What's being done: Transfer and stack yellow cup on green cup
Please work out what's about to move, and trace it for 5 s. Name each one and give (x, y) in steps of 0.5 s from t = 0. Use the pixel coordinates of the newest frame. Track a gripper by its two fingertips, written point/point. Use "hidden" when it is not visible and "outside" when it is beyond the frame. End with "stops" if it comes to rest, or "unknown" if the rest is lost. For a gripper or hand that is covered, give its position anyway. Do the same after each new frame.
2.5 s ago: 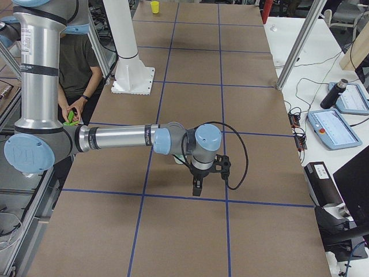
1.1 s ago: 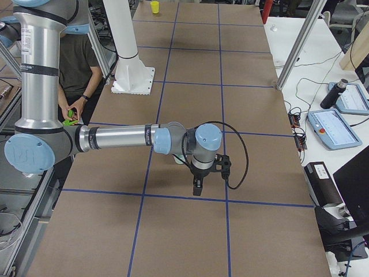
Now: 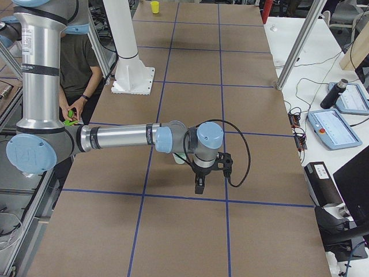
robot's left gripper: outside outside/(203, 1) outside/(201, 1) outside/(201, 1) (202, 3)/(204, 7) (200, 7)/(205, 12) (193, 7)/(200, 13) (183, 9)/(192, 12) (171, 3)/(180, 4) (163, 7)/(171, 7) (158, 8)/(166, 8)
robot's right gripper: (198, 172)/(198, 191) (199, 171)/(198, 191) (198, 171)/(198, 191) (198, 171)/(198, 190) (198, 170)/(197, 190) (198, 170)/(198, 189) (200, 168)/(199, 187) (202, 161)/(203, 179) (201, 153)/(204, 170) (201, 150)/(204, 167) (201, 148)/(205, 165)

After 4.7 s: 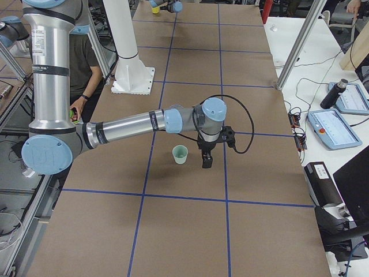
robot's left gripper: (161, 8)/(170, 8) (156, 8)/(164, 8) (154, 8)/(162, 7) (152, 8)/(160, 7) (151, 8)/(159, 6) (151, 7)/(159, 6) (152, 6)/(158, 5) outside outside outside (188, 1)/(194, 3)

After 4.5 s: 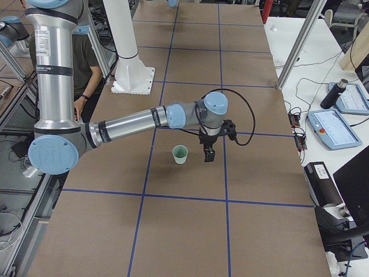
yellow cup: hidden hidden (218, 8) (225, 29) (233, 50) hidden hidden hidden hidden hidden (201, 74)
robot's left gripper: outside (190, 2)/(196, 4) (216, 9)/(222, 12) (233, 20)/(238, 24) (234, 47)/(235, 53) (225, 61)/(221, 66) (218, 69)/(212, 72) (214, 70)/(208, 73) (209, 71)/(202, 73) (207, 71)/(199, 73) (206, 72)/(199, 74)
robot's right gripper: (202, 144)/(207, 161) (202, 145)/(206, 162) (202, 146)/(206, 163) (203, 144)/(208, 161) (212, 129)/(219, 144) (217, 113)/(226, 126) (215, 97)/(225, 108) (215, 79)/(221, 91) (216, 73)/(219, 86) (216, 69)/(218, 83) (212, 69)/(213, 82)

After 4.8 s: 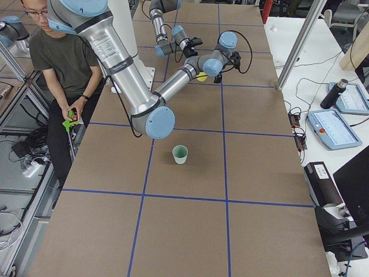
yellow cup: (201, 74) (201, 74) (201, 74) (201, 73) (201, 71) (205, 80) (210, 91) (193, 118) (187, 130) (184, 140) (182, 146)
robot's left gripper: (206, 72)/(199, 74) (206, 71)/(199, 74) (206, 71)/(199, 73) (206, 71)/(199, 74) (206, 70)/(196, 72) (206, 68)/(196, 70) (208, 67)/(198, 70) (209, 67)/(199, 70) (210, 67)/(201, 71) stops
robot's right gripper: (214, 69)/(215, 82) (209, 69)/(211, 81) (207, 69)/(208, 79) (206, 72)/(207, 77) (206, 73)/(206, 74) (213, 79)/(213, 79) (212, 98)/(211, 98) (192, 125)/(192, 126) (185, 144)/(185, 145) (185, 150)/(185, 150) (185, 150)/(185, 151)

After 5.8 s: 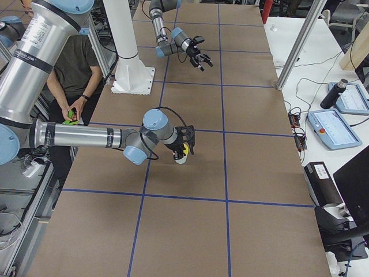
robot's left gripper: (212, 66)/(204, 70) (219, 64)/(214, 68) (233, 56)/(231, 62) (241, 36)/(239, 43) (233, 18)/(230, 23) (228, 3)/(227, 7) outside/(218, 0) outside outside stops
robot's right gripper: (184, 149)/(184, 156) (190, 145)/(190, 161) (213, 149)/(215, 166) (235, 149)/(238, 165) (237, 151)/(240, 168) (232, 160)/(236, 179) (226, 168)/(230, 187) (220, 171)/(224, 190) (217, 172)/(221, 191) (214, 171)/(218, 190) (214, 170)/(217, 190)

